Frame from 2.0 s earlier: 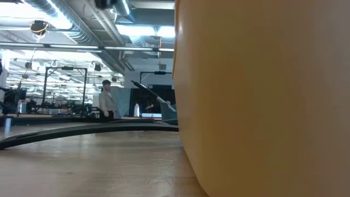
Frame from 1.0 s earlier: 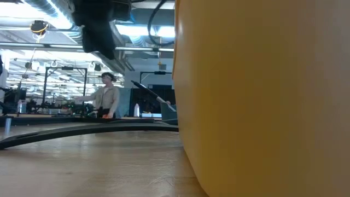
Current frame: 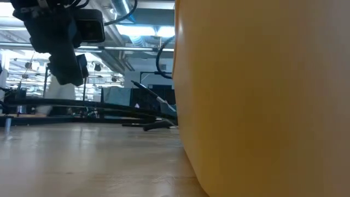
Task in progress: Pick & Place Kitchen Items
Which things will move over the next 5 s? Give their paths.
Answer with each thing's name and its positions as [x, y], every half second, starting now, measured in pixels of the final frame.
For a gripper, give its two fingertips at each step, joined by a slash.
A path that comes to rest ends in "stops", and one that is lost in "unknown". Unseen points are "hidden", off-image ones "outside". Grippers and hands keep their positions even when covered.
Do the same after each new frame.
yellow plastic bin: [268, 96] [265, 91] [265, 91] stops
long curved black utensil: [107, 107] [110, 71] [109, 71] [107, 70] [107, 69] [106, 68] stops
robot's left gripper: [79, 83]/[73, 68] [97, 84]/[98, 59] [94, 60]/[100, 24] [66, 68]/[78, 39] [48, 59]/[59, 31] [39, 62]/[53, 29] [52, 68]/[61, 45] [71, 76]/[80, 56] [90, 64]/[97, 45] [82, 62]/[90, 42] [84, 60]/[92, 40]
robot's right gripper: [264, 123]/[264, 123] [257, 135]/[257, 135] [255, 137]/[255, 137] [257, 138]/[257, 138] [257, 137]/[257, 137] [255, 137]/[255, 137] stops

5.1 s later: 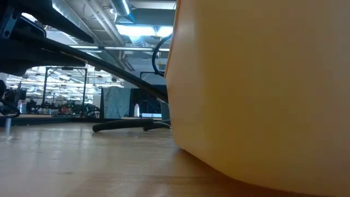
long curved black utensil: [105, 66] [105, 67] [104, 67] [104, 68] [112, 61] [151, 18] [163, 22] [159, 48] [158, 63] [158, 77] [160, 88]
robot's left gripper: [84, 62]/[91, 42] [87, 75]/[95, 54] [89, 75]/[96, 58] [95, 67]/[96, 65] [98, 68]/[99, 65] [118, 5]/[119, 3] [141, 22]/[142, 21] [140, 48]/[141, 47] [148, 51]/[149, 50] [140, 65]/[141, 65] [146, 78]/[146, 77]
robot's right gripper: [252, 137]/[252, 137] [253, 137]/[253, 137] [254, 137]/[254, 137] [252, 135]/[252, 135] [218, 75]/[225, 75] outside outside outside outside outside outside

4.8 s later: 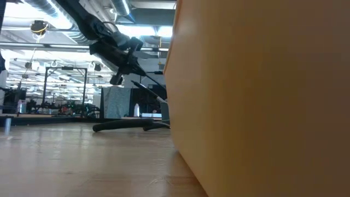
long curved black utensil: [160, 85] [160, 91] [159, 94] [158, 95] [157, 95] [156, 96] [155, 98] stops
robot's left gripper: [145, 74]/[146, 74] [147, 81]/[147, 80] [146, 84]/[148, 81] [145, 86]/[149, 77] [141, 89]/[147, 80] [140, 90]/[146, 80] [136, 93]/[144, 82] [132, 93]/[139, 83] [125, 88]/[131, 78] [139, 64]/[140, 53] [166, 39]/[163, 23]

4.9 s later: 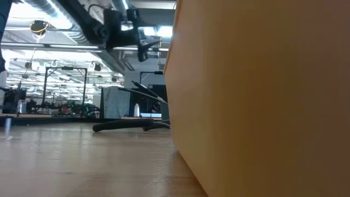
robot's left gripper: [160, 41]/[158, 26] [176, 45]/[174, 28] [178, 52]/[177, 33] [180, 48]/[178, 27] [176, 51]/[174, 28] [177, 52]/[175, 30] stops
robot's right gripper: outside outside outside [217, 27]/[221, 28] [257, 73]/[257, 73] [283, 95]/[283, 95] [257, 98]/[257, 98] [278, 112]/[278, 112] [288, 112]/[288, 112] [312, 110]/[312, 110] [329, 109]/[329, 109]

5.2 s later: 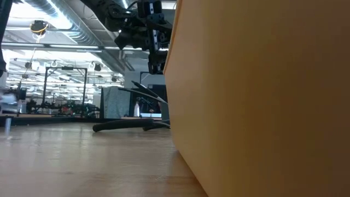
robot's left gripper: [177, 53]/[176, 32] [177, 53]/[176, 32] [177, 53]/[175, 32] [177, 54]/[175, 32] [177, 54]/[176, 32] [176, 55]/[174, 32] [180, 65]/[182, 44] [192, 60]/[197, 41] [165, 92]/[176, 78] [165, 116]/[175, 102] [166, 126]/[173, 112]
robot's right gripper: [329, 109]/[329, 109] [344, 97]/[344, 97] outside [339, 91]/[339, 91] [231, 51]/[231, 51] outside outside outside [272, 6]/[272, 6] [258, 19]/[258, 19] [249, 32]/[249, 32]

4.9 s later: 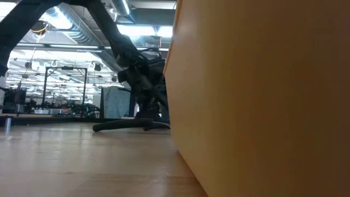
black-handled utensil: [164, 126] [165, 126] [166, 126] [166, 126] [166, 125] [163, 89] [159, 44] [146, 25] [135, 31] [137, 31] [139, 32]
robot's left gripper: [164, 126]/[172, 112] [172, 127]/[179, 112] [172, 131]/[180, 118] [172, 133]/[179, 125] [176, 130]/[179, 126] [175, 97]/[177, 92] [151, 48]/[153, 41] [137, 26]/[138, 19] [124, 33]/[125, 26] [128, 34]/[128, 27] [131, 35]/[131, 28]
robot's right gripper: [250, 31]/[250, 31] [248, 32]/[248, 32] [249, 32]/[249, 32] [250, 33]/[250, 33] [250, 33]/[250, 33] [250, 33]/[250, 33] [247, 37]/[247, 38] [223, 25]/[225, 33] [216, 24]/[222, 42] [201, 26]/[206, 46] [196, 30]/[198, 41]

